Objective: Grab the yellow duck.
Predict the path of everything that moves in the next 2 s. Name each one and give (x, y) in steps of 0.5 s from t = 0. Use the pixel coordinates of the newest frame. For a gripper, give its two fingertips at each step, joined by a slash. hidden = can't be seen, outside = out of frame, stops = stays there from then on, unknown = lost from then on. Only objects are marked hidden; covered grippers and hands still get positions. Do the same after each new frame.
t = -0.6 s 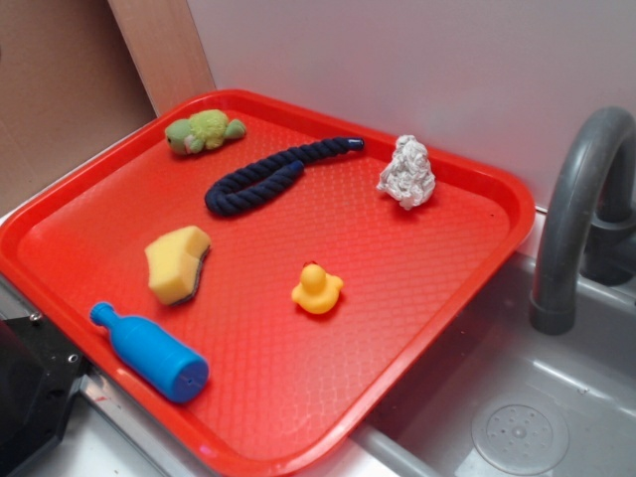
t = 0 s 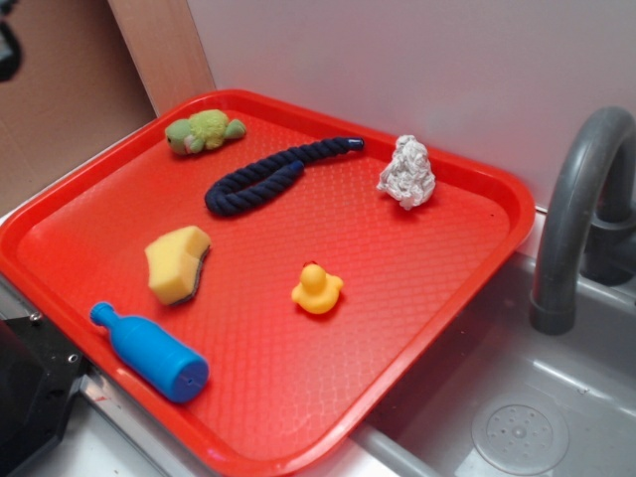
yellow rubber duck: (317, 290) (317, 290) (317, 290) (312, 292) (298, 297)
black robot gripper: (8, 74)/(0, 0) (170, 180)/(161, 99) (278, 267)/(257, 190) (317, 324)/(295, 252) (330, 338)/(294, 270)

